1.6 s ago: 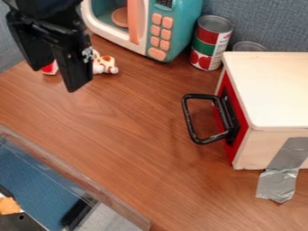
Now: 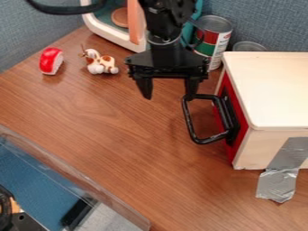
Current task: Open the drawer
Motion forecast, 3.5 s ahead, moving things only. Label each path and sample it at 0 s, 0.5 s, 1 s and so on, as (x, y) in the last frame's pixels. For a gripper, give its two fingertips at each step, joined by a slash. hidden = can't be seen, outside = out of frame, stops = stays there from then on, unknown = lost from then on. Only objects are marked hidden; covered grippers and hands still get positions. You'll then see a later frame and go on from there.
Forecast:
red-fronted wooden drawer: (270, 117) (270, 117) (270, 117) (268, 117) (253, 117) (230, 117) (212, 118) (210, 118)
black robot gripper: (148, 99)/(190, 100) (159, 110)/(199, 107) (164, 125)/(202, 122) (167, 133)/(193, 132) (161, 132)/(173, 132) (139, 130)/(150, 130) (120, 132)/(131, 132) (116, 135)/(129, 134)

